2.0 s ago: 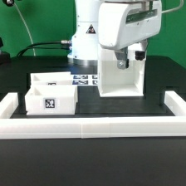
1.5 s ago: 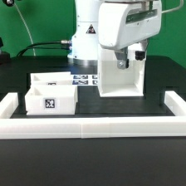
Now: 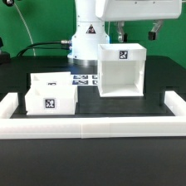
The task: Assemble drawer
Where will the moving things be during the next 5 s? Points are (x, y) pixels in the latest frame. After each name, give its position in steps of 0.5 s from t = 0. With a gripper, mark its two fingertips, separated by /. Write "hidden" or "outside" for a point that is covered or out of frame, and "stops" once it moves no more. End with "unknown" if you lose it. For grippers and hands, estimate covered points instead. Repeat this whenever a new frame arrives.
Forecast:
white drawer housing: (122, 70) (122, 70) (122, 70) (122, 70) (122, 70) (122, 70) (121, 70) (123, 77) (124, 83) (125, 90) (125, 89)
gripper: (127, 41)/(151, 39) (128, 40)/(153, 39) (127, 41)/(153, 39) (129, 50)/(153, 48) (133, 52)/(148, 50) (140, 51)/(142, 51) (140, 51)/(142, 51) (143, 55)/(144, 54) (147, 61)/(149, 61) (150, 67)/(152, 67) (151, 66)/(153, 66)

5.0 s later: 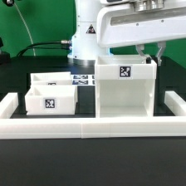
white drawer housing: (125, 89) (128, 88) (134, 87) (142, 86) (151, 85) (155, 88) (158, 91) stops
gripper: (151, 66)/(153, 66) (154, 68)/(156, 68) (155, 66)/(157, 66) (154, 66)/(155, 66) (157, 66)/(158, 66) (161, 70)/(161, 70) (164, 73)/(165, 73) (163, 73)/(167, 74) (159, 72)/(171, 75) (152, 56)/(170, 54) (142, 45)/(164, 40)

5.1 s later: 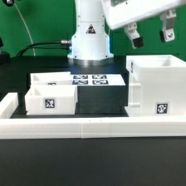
gripper: (140, 46)/(165, 41) (111, 48)/(145, 41) (102, 50)/(135, 44) (74, 56)/(106, 53) (71, 60)/(103, 58) (69, 70)/(99, 68) (63, 84)/(92, 82) (62, 93)/(90, 92) (62, 100)/(90, 99) (70, 100)/(81, 99) (75, 100)/(77, 100)

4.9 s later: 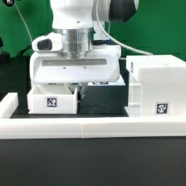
white drawer with knob: (53, 99) (53, 99) (58, 94) (64, 97) (70, 98) (78, 99) (87, 100) (91, 101) (96, 103) (104, 105) (108, 106)
gripper: (75, 100)/(77, 100) (75, 100)/(77, 99) (77, 93)/(79, 93) (77, 94)/(79, 94) (76, 94)/(77, 94) (79, 94)/(79, 94) (77, 96)/(77, 95) (81, 97)/(81, 97) (85, 98)/(85, 98) (94, 102)/(94, 101) (99, 102)/(99, 101)

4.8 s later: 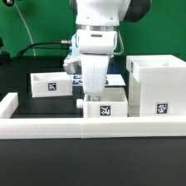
white drawer with knob: (105, 106) (112, 106) (116, 106) (118, 107) (121, 107) (124, 108) (124, 108) (124, 108) (124, 108) (124, 108) (134, 108)
gripper: (95, 102)/(95, 101) (102, 102)/(102, 101) (102, 102)/(102, 101) (102, 103)/(102, 102) (108, 103)/(108, 102) (109, 103)/(109, 102) (112, 98)/(110, 89) (94, 85)/(93, 76) (77, 90)/(77, 80) (81, 101)/(81, 90) (99, 107)/(100, 94)

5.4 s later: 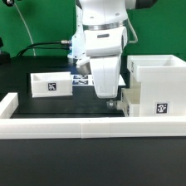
white drawer with knob: (145, 108) (151, 108) stops
gripper: (112, 106)/(114, 93) (116, 105)/(119, 93) (94, 96)/(99, 84) (71, 80)/(79, 70) (66, 79)/(77, 69) (62, 74)/(83, 68) (61, 73)/(86, 68) (61, 72)/(86, 68) (57, 76)/(81, 73) (57, 76)/(81, 73) (58, 82)/(81, 80)

